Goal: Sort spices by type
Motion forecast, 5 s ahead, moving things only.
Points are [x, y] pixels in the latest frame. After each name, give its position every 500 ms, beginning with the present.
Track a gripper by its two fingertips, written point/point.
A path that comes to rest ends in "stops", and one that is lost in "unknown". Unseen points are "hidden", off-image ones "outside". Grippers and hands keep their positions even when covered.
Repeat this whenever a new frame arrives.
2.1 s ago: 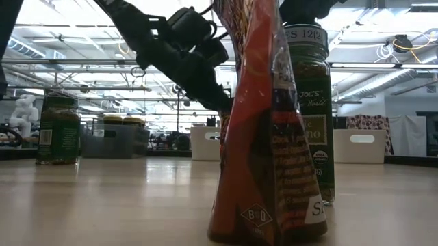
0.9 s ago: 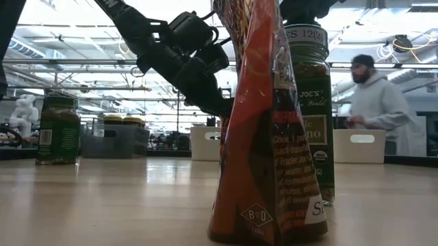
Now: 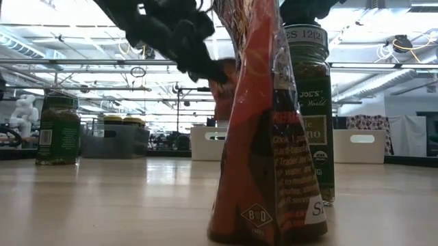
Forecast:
red-orange seasoning pouch: [226, 90] [216, 67] [213, 99] [212, 113] [211, 122] [212, 131] [210, 132] [207, 137] stops
robot's left gripper: [227, 80]/[226, 80] [217, 60]/[217, 60] [212, 97]/[212, 97] [214, 100]/[214, 100] [213, 114]/[213, 114] [212, 124]/[212, 124] [210, 124]/[211, 124] [209, 124]/[213, 123] [202, 103]/[206, 102] [183, 60]/[185, 52] [95, 63]/[107, 52]

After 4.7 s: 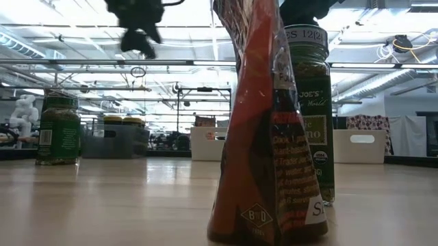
red-orange seasoning pouch: [61, 126] [61, 126] [61, 126] [61, 126] [61, 126] [66, 121] [106, 91] [174, 70] [207, 102] [210, 124] [207, 128]
robot's left gripper: [154, 58]/[159, 44] [79, 65]/[94, 57] [58, 94]/[73, 90] [56, 113]/[71, 111] [63, 113]/[73, 112] [67, 113]/[67, 113] [111, 74]/[111, 74] [182, 49]/[182, 49] [215, 92]/[215, 92] [214, 115]/[214, 115] [209, 118]/[209, 118]
robot's right gripper: [268, 33]/[268, 47] [265, 29]/[264, 41] [265, 29]/[265, 42] [265, 29]/[265, 42] [265, 29]/[265, 42] [265, 29]/[265, 42] [265, 29]/[265, 42] [260, 23]/[261, 37] [261, 25]/[263, 40] [264, 30]/[266, 44] [263, 33]/[265, 47]

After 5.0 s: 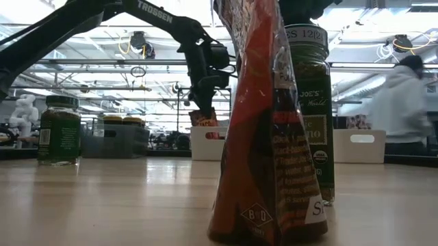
robot's left gripper: [209, 118]/[209, 118] [206, 119]/[206, 119] [206, 119]/[207, 119] [204, 98]/[205, 98] [192, 26]/[193, 18] outside outside outside outside outside outside
robot's right gripper: [263, 33]/[265, 47] [262, 32]/[265, 46] [262, 31]/[265, 46] [262, 31]/[265, 46] [262, 31]/[265, 46] [253, 19]/[254, 31] [252, 24]/[253, 34] [253, 27]/[255, 37] stops

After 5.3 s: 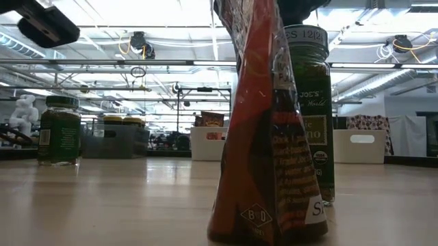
red-orange seasoning pouch: [207, 137] [207, 137] [207, 137] [207, 137] [207, 137] [207, 137] [211, 137] [215, 137] stops
red-orange seasoning pouch: [211, 135] [211, 135] [211, 135] [211, 135] [211, 135] [212, 135] [216, 135] [220, 135] stops
dark brown seasoning pouch: hidden [62, 45] [167, 47] [214, 60] [223, 76] [231, 91] [229, 102] [226, 113] [229, 121] hidden hidden
white plastic bin: [217, 143] [217, 143] [217, 143] [217, 143] [217, 143] [218, 143] [221, 143] [225, 143] stops
robot's left gripper: outside [64, 12]/[64, 12] [172, 29]/[172, 29] [212, 43]/[212, 43] [227, 73]/[227, 73] [230, 74]/[230, 74] [230, 95]/[230, 95] [224, 104]/[224, 104] [227, 102]/[227, 102] [233, 111]/[233, 111] [232, 119]/[232, 120]
robot's right gripper: [254, 30]/[255, 39] [254, 30]/[255, 39] [253, 28]/[256, 40] [253, 23]/[257, 39] [257, 30]/[262, 47] [260, 35]/[266, 51] [260, 34]/[266, 51] [260, 35]/[267, 52] [260, 35]/[266, 52] [260, 35]/[266, 52] [261, 30]/[266, 48]

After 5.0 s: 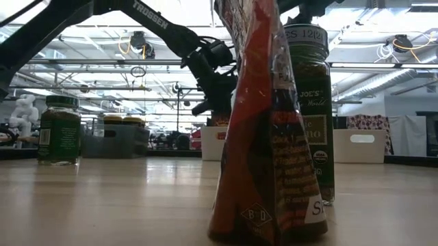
red-orange seasoning pouch: [264, 113] [264, 113] [264, 113] [264, 113] [264, 113] [264, 113] [264, 113] [264, 113] [263, 113] [260, 110] [244, 94]
robot's left gripper: [232, 119]/[232, 120] [236, 116]/[233, 119] [234, 94]/[230, 100] [212, 37]/[210, 34] outside outside outside outside [179, 19]/outside [201, 20]/[216, 3] outside
robot's right gripper: [261, 30]/[266, 48] [261, 30]/[266, 48] [261, 31]/[267, 49] [261, 30]/[266, 48] [260, 28]/[263, 44] [260, 29]/[259, 39] [268, 39]/[264, 46] [289, 53]/[279, 59] [300, 62]/[288, 67] stops

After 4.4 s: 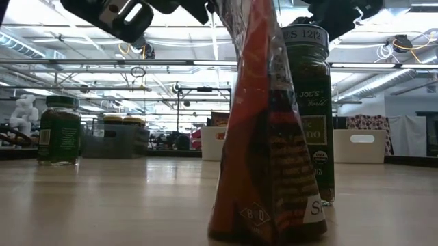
red-orange seasoning pouch: [263, 113] [247, 97] [232, 81] [216, 65] [224, 90] [229, 112] [224, 120] [229, 120] [229, 123] [234, 132] [235, 137]
robot's left gripper: [189, 25]/outside outside [171, 10]/[172, 10] [208, 55]/[208, 55] [225, 84]/[225, 84] [223, 103]/[223, 103] [216, 113]/[216, 113] [230, 103]/[230, 103] [229, 103]/[229, 103] [233, 104]/[231, 105] [239, 100]/[233, 104]
robot's right gripper: [300, 63]/[288, 67] [300, 63]/[288, 67] [283, 64]/[280, 69] [253, 31]/[257, 45] [256, 42]/[264, 53] [264, 63]/[269, 68] [268, 70]/[269, 70] stops

